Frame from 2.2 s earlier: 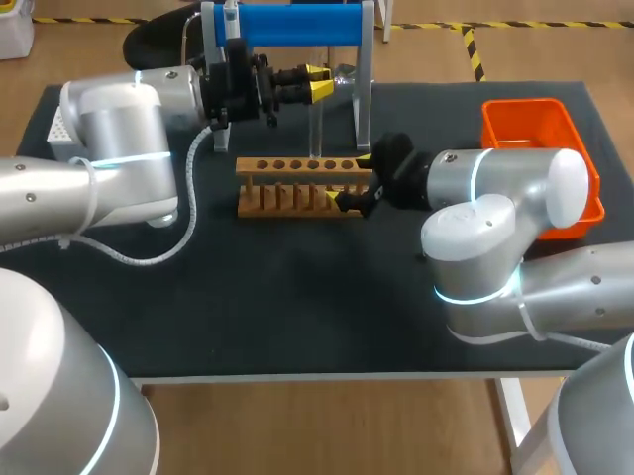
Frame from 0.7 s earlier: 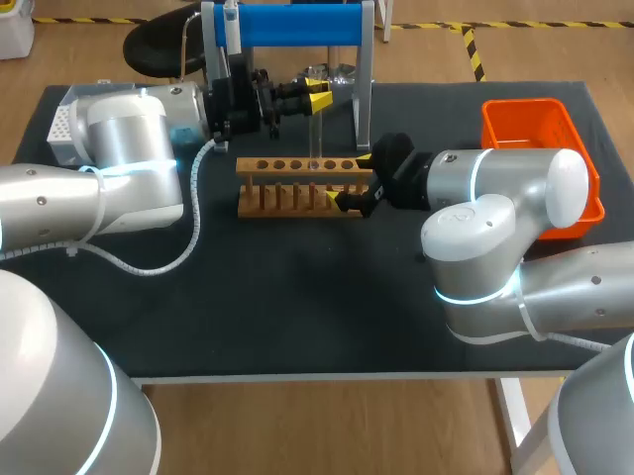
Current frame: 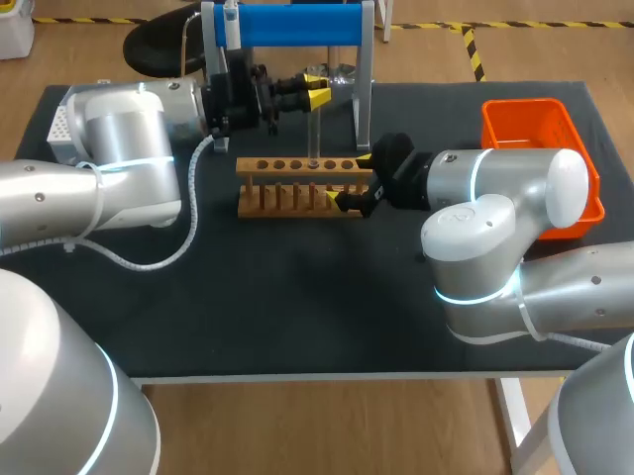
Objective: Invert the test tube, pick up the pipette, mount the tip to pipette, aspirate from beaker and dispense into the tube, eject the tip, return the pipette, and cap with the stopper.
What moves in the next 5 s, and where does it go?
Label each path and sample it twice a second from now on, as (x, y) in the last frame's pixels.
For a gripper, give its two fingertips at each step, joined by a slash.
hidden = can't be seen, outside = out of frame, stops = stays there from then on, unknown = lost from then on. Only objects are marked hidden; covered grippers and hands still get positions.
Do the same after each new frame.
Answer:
clear glass test tube: (314, 117) (314, 120) (313, 124) (313, 129) (313, 134) (313, 136) (311, 136) (311, 139) (311, 142) (311, 145) (311, 147)
robot's left gripper: (328, 83)/(330, 90) (330, 87)/(332, 94) (328, 90)/(330, 97) (327, 97)/(329, 104) (327, 101)/(329, 108) (327, 103)/(329, 110) (323, 108)/(325, 115) (325, 110)/(327, 116) (324, 113)/(326, 120) (324, 116)/(326, 123) (323, 119)/(325, 126)

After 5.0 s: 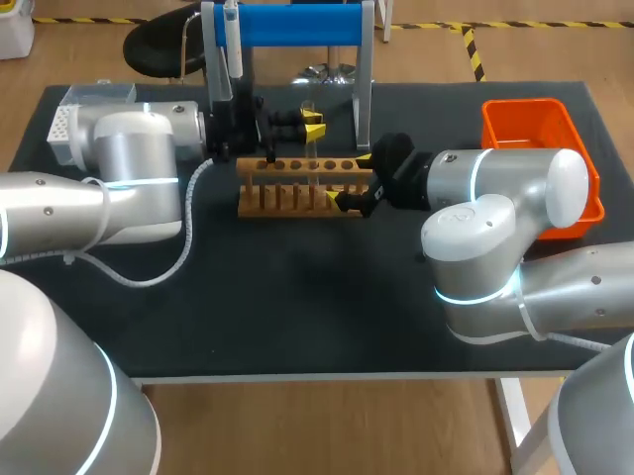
robot's left gripper: (323, 119)/(325, 126) (323, 123)/(325, 129) (321, 124)/(325, 134) (304, 100)/(316, 130) (256, 96)/(274, 127) (252, 98)/(272, 129) (191, 91)/(218, 118) (102, 109)/(139, 127) (66, 107)/(108, 121) (63, 107)/(105, 118) (63, 107)/(103, 116)

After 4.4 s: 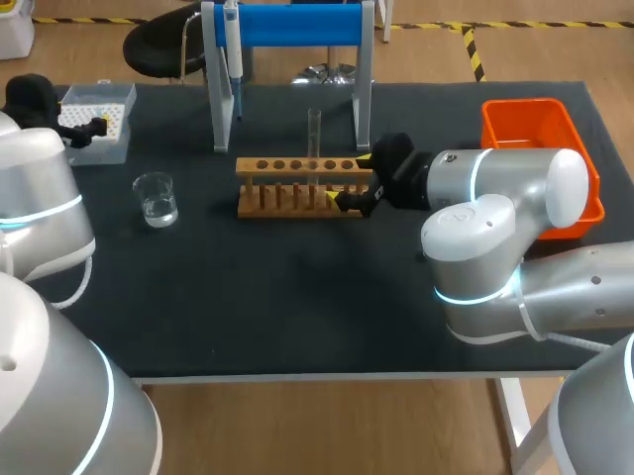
robot's left gripper: (63, 108)/(105, 119) (63, 107)/(104, 116) (64, 103)/(104, 111) (76, 102)/(98, 106) (83, 101)/(101, 105) (85, 103)/(103, 105) (90, 104)/(106, 107) (93, 105)/(105, 107) (95, 107)/(105, 109) (98, 108)/(101, 108) (97, 101)/(100, 102)

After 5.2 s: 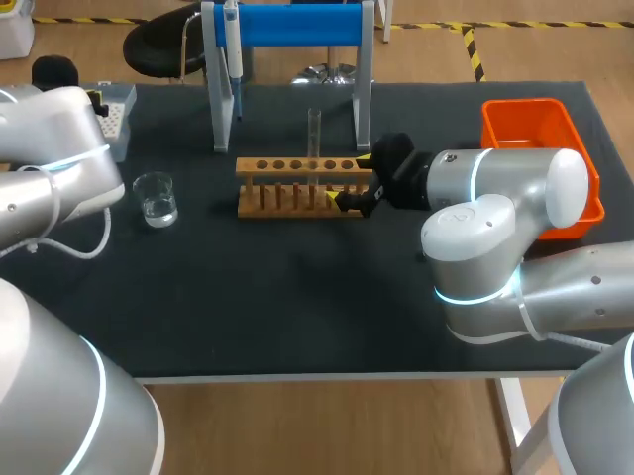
blue pipette tip: hidden hidden hidden hidden (137, 89) (196, 117) (259, 146) (290, 151) stops
robot's left gripper: (95, 95)/(98, 95) (87, 72)/(90, 73) (103, 54)/(106, 55) (127, 59)/(130, 61) (123, 62)/(125, 64) (193, 91)/(195, 93) (267, 122)/(268, 124) (300, 129)/(301, 132) stops

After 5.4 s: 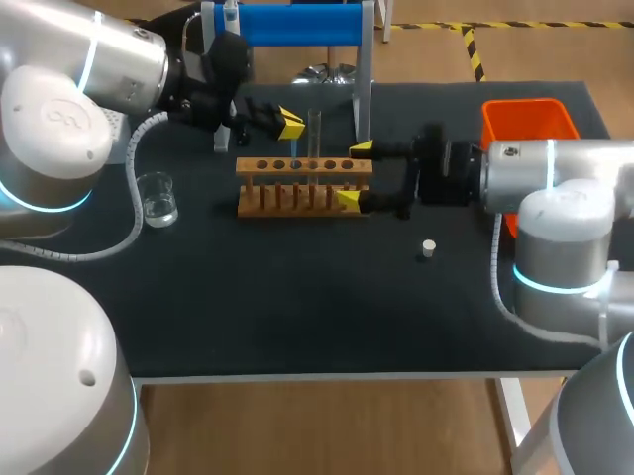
blue pipette tip: (293, 148) (296, 151) (298, 154) (298, 154) (298, 154) (298, 154) (298, 154) (298, 154) (300, 155) (336, 162) (402, 180)
robot's left gripper: (302, 125)/(303, 128) (307, 130)/(308, 132) (307, 131)/(308, 134) (307, 131)/(308, 134) (307, 131)/(308, 134) (307, 131)/(308, 134) (307, 131)/(308, 134) (307, 131)/(308, 134) (308, 131)/(309, 134) (303, 117)/(313, 148) (302, 114)/(314, 152)
robot's right gripper: (334, 194)/(345, 156) (334, 194)/(334, 153) (326, 188)/(320, 148) (316, 181)/(304, 141) (304, 179)/(291, 140) (292, 177)/(280, 139) (285, 168)/(277, 144) (282, 161)/(279, 151) (282, 157)/(281, 155) (308, 163)/(308, 161) (380, 181)/(379, 179)

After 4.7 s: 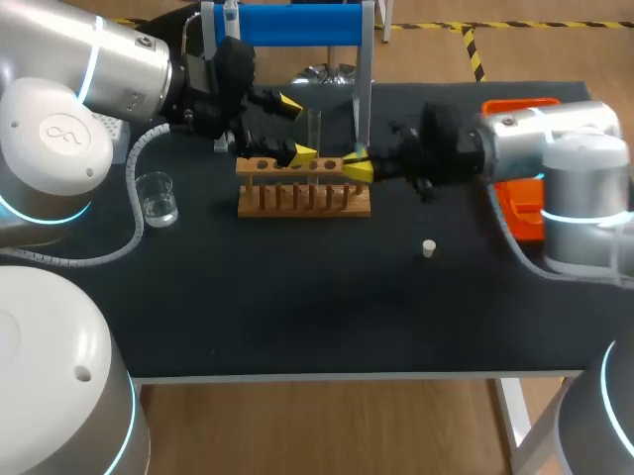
blue pipette tip: (359, 165) (431, 189) (471, 198) (478, 200) stops
robot's left gripper: (302, 114)/(314, 152) (302, 114)/(314, 152) (302, 114)/(314, 152) (302, 114)/(314, 152) (301, 113)/(314, 152) (240, 81)/(263, 115) (206, 50)/(242, 76) (202, 47)/(246, 66) (201, 41)/(249, 53) (202, 41)/(252, 48) (210, 35)/(255, 39)
robot's right gripper: (335, 168)/(334, 166) (408, 192)/(407, 189) (453, 202)/(452, 200) (459, 204)/(458, 202) stops

